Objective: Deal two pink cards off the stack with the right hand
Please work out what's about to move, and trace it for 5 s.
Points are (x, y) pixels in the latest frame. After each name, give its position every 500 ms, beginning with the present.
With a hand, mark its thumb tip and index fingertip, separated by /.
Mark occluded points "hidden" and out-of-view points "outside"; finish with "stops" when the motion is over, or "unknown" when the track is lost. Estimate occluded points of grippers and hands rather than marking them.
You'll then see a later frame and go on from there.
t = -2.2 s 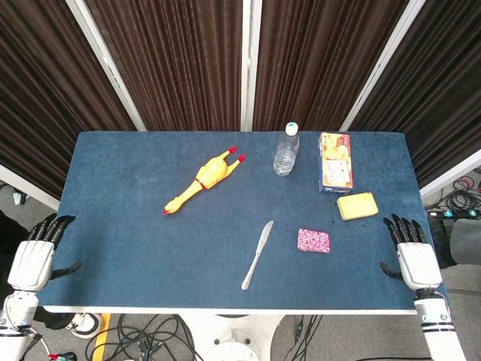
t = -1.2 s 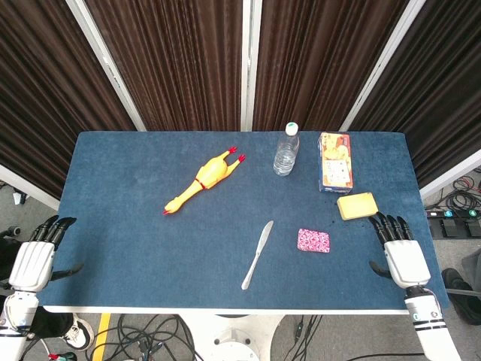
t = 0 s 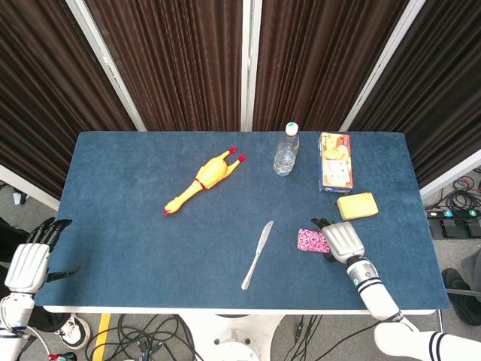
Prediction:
pink patterned card: (313, 241) (313, 241) (313, 241) (313, 241) (313, 241) (313, 240) (313, 237) (310, 225) (304, 212) (299, 209) (298, 210)
left hand: (80, 265)/(72, 220) (80, 265)/(72, 220) (79, 265)/(71, 221) (78, 266)/(70, 221) (77, 266)/(69, 221) (77, 266)/(69, 222) (78, 267)/(70, 222) (77, 267)/(69, 222) (74, 266)/(65, 222) stops
right hand: (325, 254)/(312, 220) (322, 255)/(309, 224) (318, 254)/(306, 226) (315, 253)/(305, 226) (314, 253)/(305, 226) (314, 252)/(306, 225) (313, 249)/(305, 222) (313, 238)/(303, 211) (307, 224)/(297, 198) (302, 222)/(291, 195) (302, 223)/(291, 193)

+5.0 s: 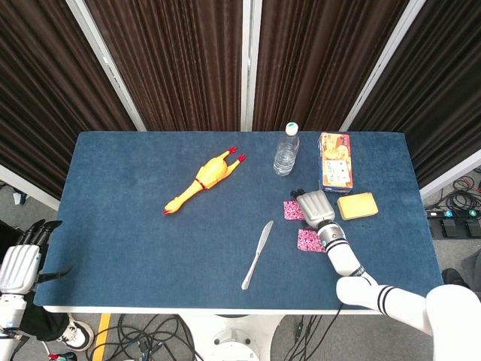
pink patterned card: (313, 241) (313, 241) (313, 241) (313, 241) (312, 241) (312, 241) (311, 245) (311, 262) (309, 270) (307, 273) (307, 273)
right hand: (302, 223)/(291, 193) (311, 235)/(300, 204) (318, 252)/(305, 223) (315, 253)/(304, 226) (314, 253)/(304, 225) (313, 252)/(303, 225) (313, 258)/(302, 231) (314, 274)/(302, 248) (313, 282)/(299, 255) (312, 285)/(295, 256) (320, 275)/(305, 241)

